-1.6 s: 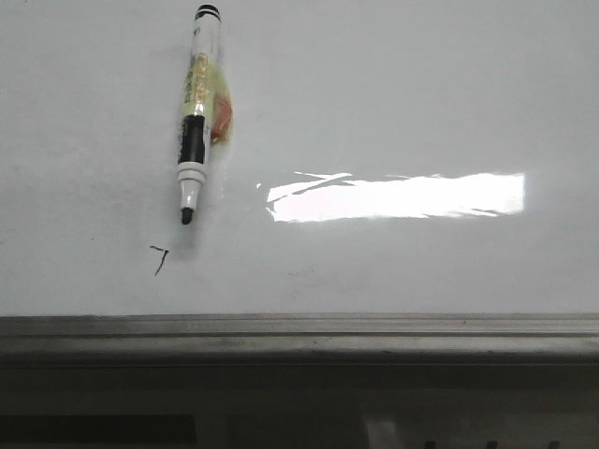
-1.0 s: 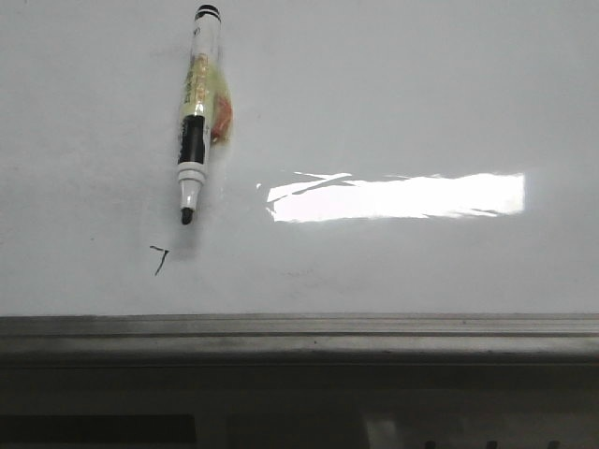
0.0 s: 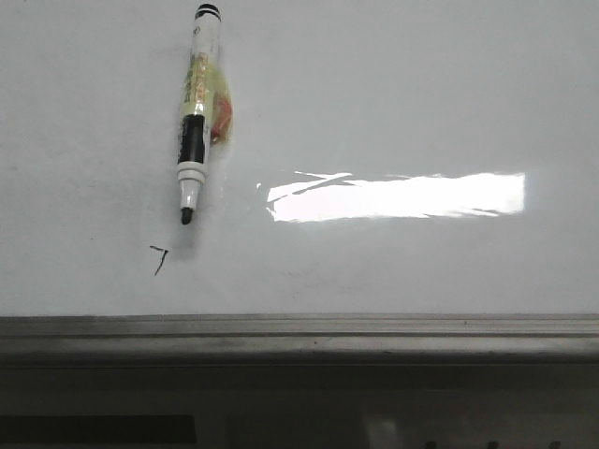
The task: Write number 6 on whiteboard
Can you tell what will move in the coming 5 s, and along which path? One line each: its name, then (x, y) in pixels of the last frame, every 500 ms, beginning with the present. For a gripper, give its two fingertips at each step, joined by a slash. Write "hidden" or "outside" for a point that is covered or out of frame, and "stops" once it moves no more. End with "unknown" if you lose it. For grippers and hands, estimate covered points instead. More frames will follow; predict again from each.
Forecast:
black and white marker with taped magnet: (198, 114) (198, 114) (198, 114) (194, 115) (180, 108) (187, 58) (202, 41) (212, 61) (213, 66) (279, 51) (409, 19)
left gripper: outside outside (100, 134)/(37, 166) (200, 144)/(132, 172) (195, 167)/(170, 179) (188, 113)/(168, 118) (195, 87)/(175, 98) (203, 124)/(182, 132) (202, 131)/(182, 138) (201, 131)/(181, 138) outside

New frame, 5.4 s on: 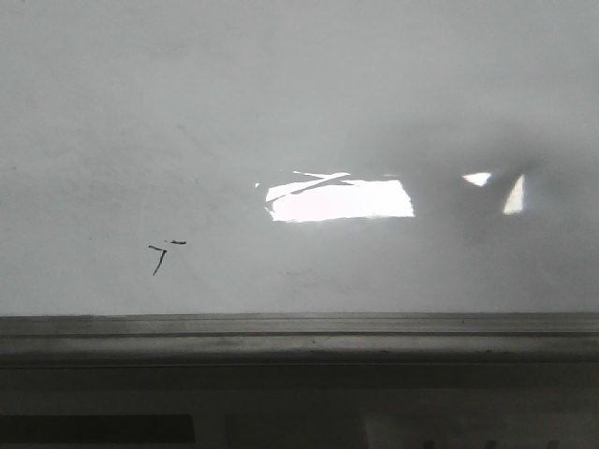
black and white marker with taped magnet: hidden hidden (419, 6) (428, 4) (439, 1) (425, 12) (401, 27) (411, 38) (396, 95) (426, 91) (399, 85)
right gripper: outside outside outside outside outside outside (384, 0)/(407, 0) (385, 14)/(409, 15) (355, 64)/(383, 68) (384, 49)/(413, 54) (358, 37)/(387, 43)

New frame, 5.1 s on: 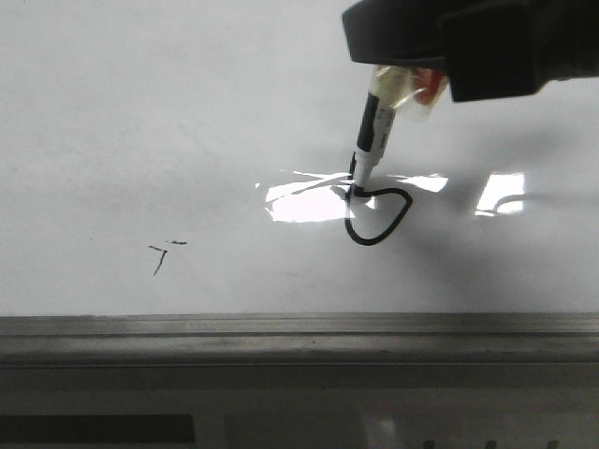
black and white marker with taped magnet: (389, 86) (448, 19) (362, 61) (273, 41) (223, 32) (200, 30) (183, 29) (192, 33) (210, 39) (208, 70) (199, 78)
left gripper: outside outside (215, 75)/(173, 82) (282, 41)/(240, 52) (310, 29)/(268, 40) (311, 31)/(270, 41) (310, 37)/(270, 46) (301, 56)/(264, 64) (268, 102)/(239, 110) (242, 118)/(219, 150) (248, 66)/(220, 146)

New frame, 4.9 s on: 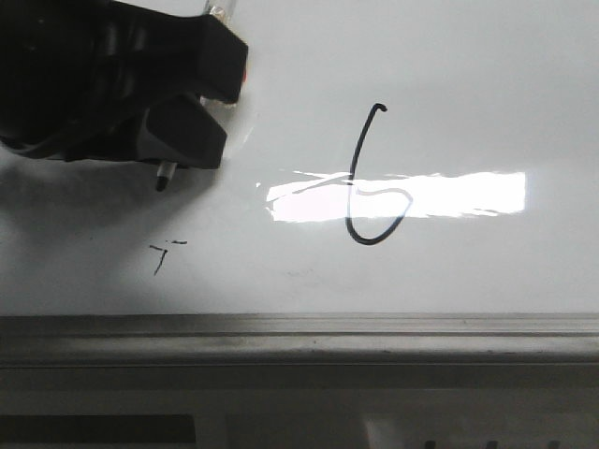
black and white marker with taped magnet: (201, 80) (191, 73) (195, 75) (231, 108) (234, 113) (232, 121) (233, 134) stops
left gripper: (241, 75)/(220, 150) (276, 30)/(218, 132) (284, 64)/(224, 138) (324, 108)/(256, 180) (324, 99)/(261, 187) (322, 85)/(269, 184) (337, 71)/(304, 176) (273, 22)/(174, 75) outside outside outside

